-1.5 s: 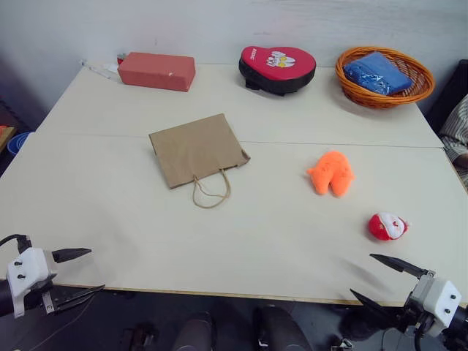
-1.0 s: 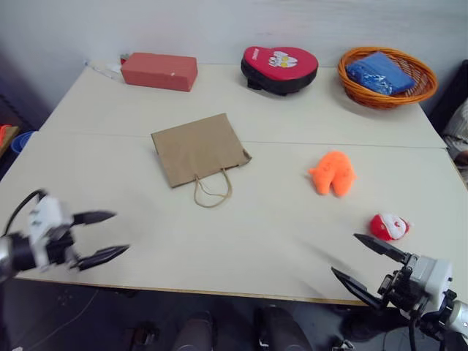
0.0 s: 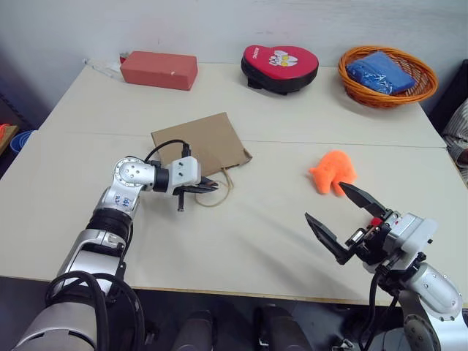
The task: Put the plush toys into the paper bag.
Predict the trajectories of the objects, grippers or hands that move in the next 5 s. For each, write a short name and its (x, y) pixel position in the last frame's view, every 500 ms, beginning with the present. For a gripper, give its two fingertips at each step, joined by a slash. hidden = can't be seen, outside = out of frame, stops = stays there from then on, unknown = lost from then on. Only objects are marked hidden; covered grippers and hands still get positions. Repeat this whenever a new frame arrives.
brown paper bag: (199, 151) (209, 162) (220, 173) (228, 182) (228, 192) (231, 186) (231, 185) (233, 185) (233, 186) (233, 186) (224, 184)
orange plush toy: (331, 172) (331, 172) (331, 172) (331, 172) (331, 172) (331, 172) (331, 172) (331, 169) (326, 191) (259, 211) (246, 193)
left gripper: (218, 184)/(219, 189) (233, 173)/(233, 177) (247, 161)/(247, 165) (257, 145)/(257, 148) (244, 130)/(244, 134) (243, 145)/(244, 149) (248, 151)/(249, 155) (252, 151)/(252, 154) (251, 151)/(251, 154) (257, 148)/(257, 153) (258, 148)/(259, 151)
right gripper: (339, 183)/(305, 213) (302, 183)/(280, 203) (265, 183)/(255, 194) (237, 189)/(236, 192) (239, 203)/(239, 206) (269, 192)/(261, 209) (345, 165)/(325, 173) (331, 162)/(330, 164) (324, 181)/(323, 184) (256, 204)/(255, 206) (243, 185)/(242, 189)

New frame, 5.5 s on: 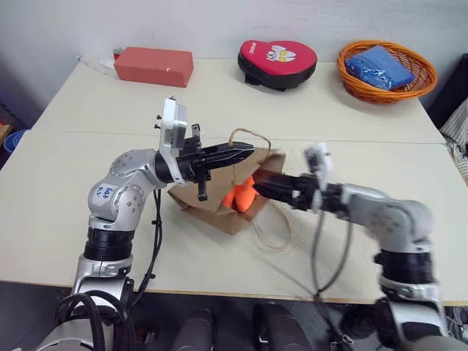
orange plush toy: (240, 189) (244, 191) (236, 192) (242, 192) (241, 192) (238, 191) (234, 186) stops
red and white Santa plush toy: hidden (388, 225) (388, 225) (390, 223) (360, 204) (290, 182) (246, 191) (229, 194) (231, 199) (227, 202) (232, 202)
left gripper: (254, 146)/(254, 151) (249, 150)/(250, 154) (252, 154)/(252, 157) (252, 152)/(252, 156) (252, 149)/(253, 153) (254, 145)/(254, 149) (257, 138)/(258, 142) (256, 135)/(257, 139) (250, 136)/(251, 140) (246, 137)/(247, 141) (246, 136)/(247, 141)
right gripper: (259, 177)/(252, 186) (422, 202)/(391, 222) (449, 251)/(413, 268) (406, 213)/(384, 228) (348, 197)/(340, 203) (277, 178)/(271, 185) (237, 187)/(232, 195) (232, 192)/(227, 206) (257, 208)/(254, 215) (266, 227)/(265, 229) (278, 213)/(277, 215)

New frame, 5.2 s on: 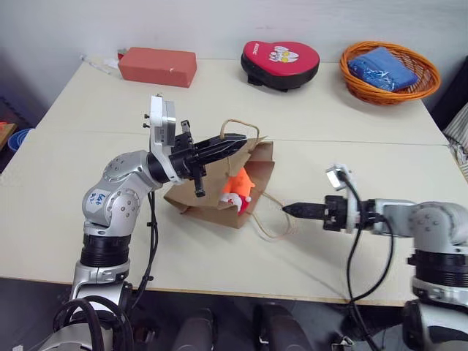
brown paper bag: (222, 184) (220, 184) (222, 180) (236, 173) (260, 172) (271, 173) (272, 174) (273, 174) (272, 174) (268, 173) (265, 173)
orange plush toy: (237, 185) (235, 185) (235, 181) (247, 175) (266, 173) (274, 177) (275, 177) (276, 178) (276, 178) hidden hidden
red and white Santa plush toy: (234, 203) (232, 202) (232, 196) (238, 187) (251, 186) (262, 192) (264, 192) (265, 192) (266, 192) hidden hidden
left gripper: (246, 136)/(247, 140) (245, 134)/(246, 139) (244, 133)/(245, 137) (238, 124)/(239, 128) (221, 119)/(227, 130) (204, 134)/(217, 157) (203, 148)/(218, 174) (202, 163)/(218, 191) (212, 173)/(228, 199) (225, 178)/(235, 194) (238, 184)/(243, 190)
right gripper: (282, 208)/(282, 210) (282, 221)/(282, 223) (282, 202)/(281, 204) (292, 154)/(291, 156) (301, 139)/(300, 142) (308, 175)/(308, 181) (310, 187)/(311, 202) (312, 199)/(314, 223) (299, 199)/(298, 218) (283, 205)/(282, 218) (266, 212)/(265, 217)

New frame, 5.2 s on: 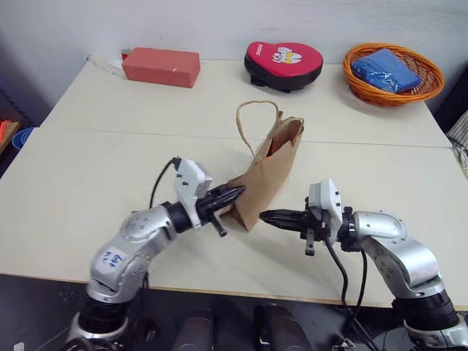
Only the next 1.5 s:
brown paper bag: (263, 173) (258, 180) (256, 182) (255, 184)
left gripper: (244, 186)/(246, 188) (223, 178)/(223, 190) (209, 169)/(209, 193) (198, 165)/(197, 200)
right gripper: (260, 214)/(259, 216) (294, 218)/(293, 221) (328, 222)/(327, 225) (339, 224)/(339, 226)

